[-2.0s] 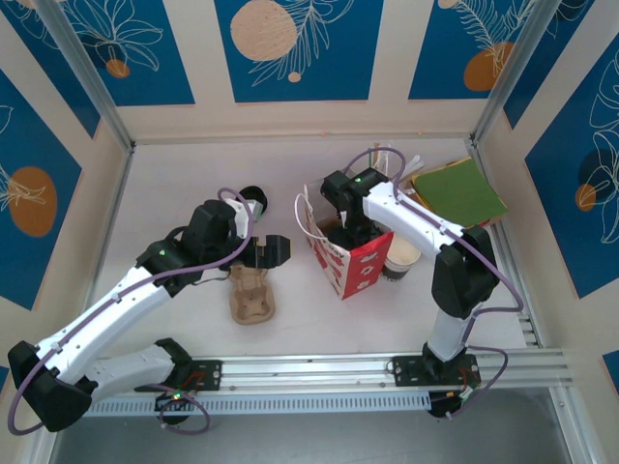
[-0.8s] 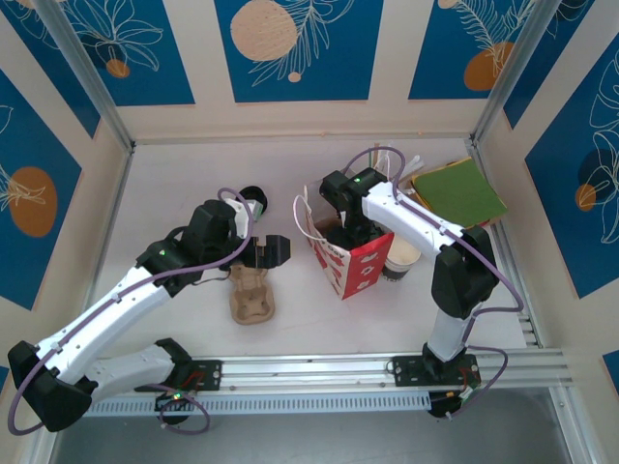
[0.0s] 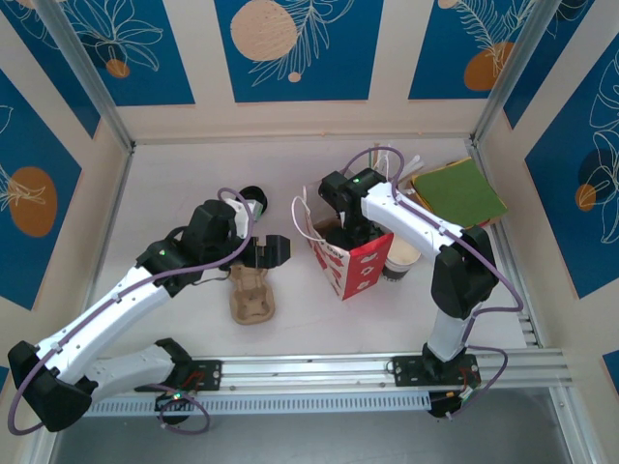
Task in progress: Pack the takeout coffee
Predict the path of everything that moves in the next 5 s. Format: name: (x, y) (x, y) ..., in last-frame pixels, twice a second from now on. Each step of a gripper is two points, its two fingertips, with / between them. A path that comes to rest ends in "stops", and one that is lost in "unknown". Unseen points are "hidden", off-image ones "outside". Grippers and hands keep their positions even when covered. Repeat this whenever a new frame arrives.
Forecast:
robot's right gripper: (340, 261)/(373, 254) (340, 261)/(373, 254) (340, 260)/(373, 254) (341, 260)/(374, 254) (340, 260)/(373, 253) (340, 260)/(373, 253) (339, 259)/(372, 252) (338, 257)/(372, 250) (337, 252)/(370, 246) (336, 246)/(368, 240) (338, 238)/(364, 233)

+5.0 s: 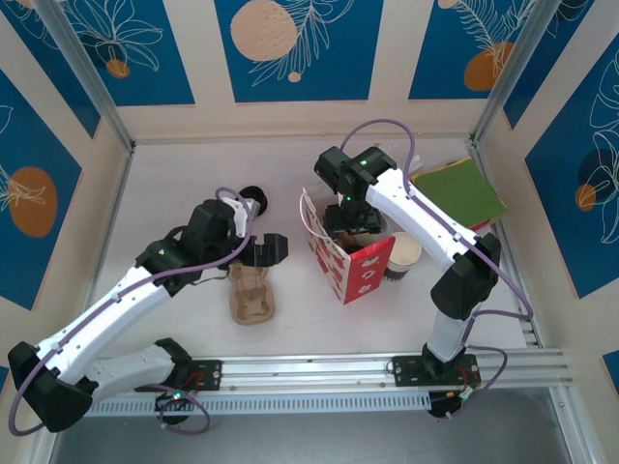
robot's left gripper: (254, 242)/(285, 244) (254, 242)/(285, 244) (243, 243)/(276, 244) (250, 215)/(283, 218) (259, 185)/(295, 186) (269, 171)/(305, 174) (274, 167)/(310, 171) stops
robot's right gripper: (338, 238)/(364, 233) (337, 231)/(360, 227) (341, 213)/(365, 210) (378, 200)/(407, 202) (414, 192)/(439, 204) (421, 187)/(437, 199) (414, 185)/(428, 196) (415, 187)/(425, 195) (412, 190)/(418, 195) (404, 189)/(414, 196) (406, 185)/(416, 191)

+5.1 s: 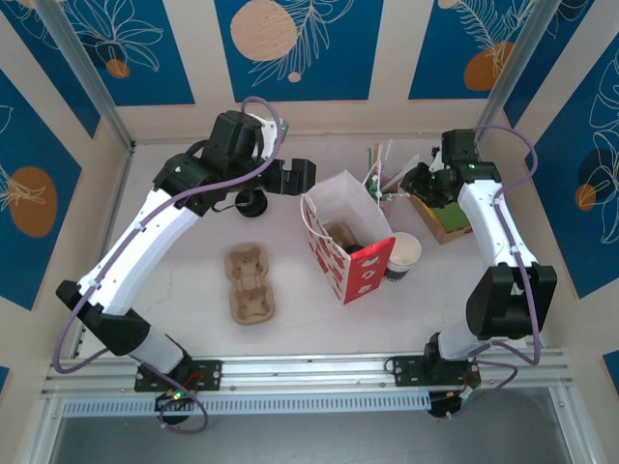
white wrapped straw: (398, 194) (398, 195) (398, 195) (399, 195) (402, 188) (413, 178) (424, 167) (410, 157) (379, 178) (355, 210) (338, 220)
robot's left gripper: (273, 168)/(310, 173) (273, 168)/(310, 173) (274, 169)/(310, 174) (273, 171)/(309, 176) (273, 171)/(309, 176) (269, 173)/(306, 178) (265, 176)/(302, 181) (260, 179)/(296, 182) (251, 177)/(288, 180) (248, 179)/(286, 182) (239, 184)/(278, 187)
robot's right gripper: (406, 187)/(415, 193) (410, 192)/(417, 197) (408, 195)/(413, 199) (410, 197)/(410, 198) (415, 187)/(415, 187) (425, 176)/(425, 176) (443, 171)/(443, 171) (441, 169)/(441, 169) (400, 193)/(400, 193) (373, 209)/(374, 209) (334, 199)/(350, 197)

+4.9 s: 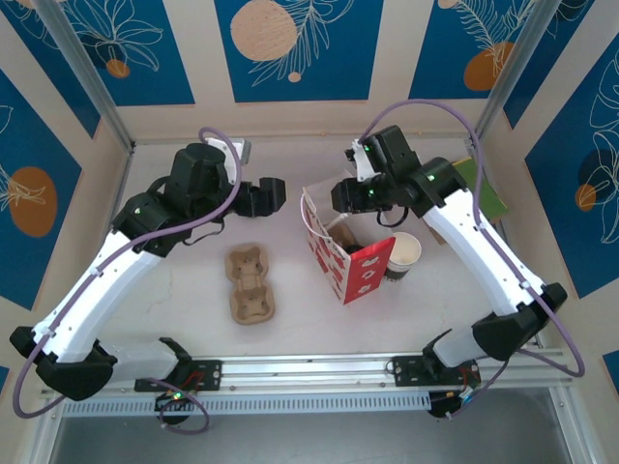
robot's left gripper: (242, 183)/(280, 186) (241, 182)/(279, 186) (265, 175)/(301, 181) (273, 159)/(308, 167) (268, 163)/(302, 167) (266, 166)/(300, 170) (264, 166)/(298, 169) (263, 166)/(296, 169) (262, 168)/(295, 171) stops
robot's right gripper: (337, 201)/(351, 199) (339, 182)/(364, 178) (413, 156)/(451, 166) (442, 168)/(477, 188) (438, 179)/(469, 197) (443, 185)/(472, 200) (442, 185)/(472, 199) (437, 195)/(464, 205) (445, 201)/(455, 205) (439, 198)/(463, 207) (441, 200)/(461, 208)

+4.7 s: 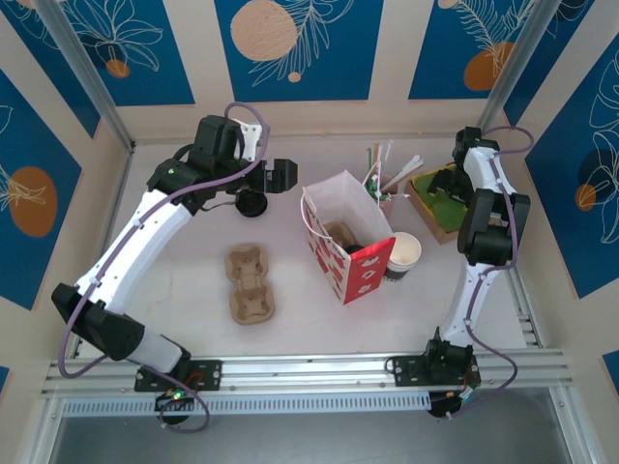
green napkin: (456, 197) (455, 197) (454, 194) (454, 191) (454, 188) (459, 173) (458, 145) (432, 123) (377, 118) (339, 143) (328, 168)
robot's left gripper: (260, 170)/(293, 173) (258, 171)/(291, 174) (257, 172)/(290, 174) (257, 172)/(290, 175) (256, 173)/(290, 175) (257, 173)/(290, 175) (261, 170)/(293, 170) (262, 169)/(294, 168) (252, 173)/(284, 173) (233, 180)/(267, 180) (227, 184)/(262, 184)
robot's right gripper: (438, 197)/(465, 208) (444, 204)/(456, 208) (451, 199)/(455, 200) (456, 190)/(459, 191) (456, 193)/(456, 193) (466, 181)/(466, 181) (471, 161)/(472, 161) (448, 143)/(448, 144) (396, 137)/(396, 137) (356, 159)/(356, 159) (345, 182)/(345, 182)

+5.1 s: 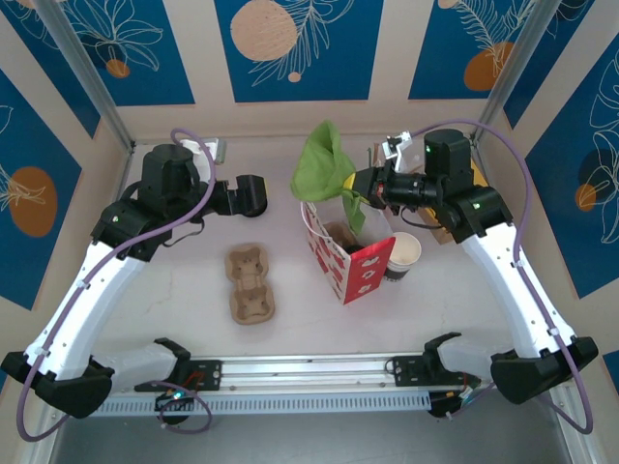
green napkin: (327, 172) (331, 190) (335, 204) (338, 211) (338, 217) (339, 217) (341, 217) (343, 217) (345, 218) stops
robot's right gripper: (345, 185)/(346, 186) (348, 205)/(348, 205) (352, 215)/(352, 215) (353, 218)/(354, 219) (349, 211)/(360, 224) (351, 202)/(364, 215) (345, 206)/(362, 212) (342, 204)/(359, 204) (332, 201)/(346, 200) (346, 218)/(359, 217) (336, 210)/(351, 208)

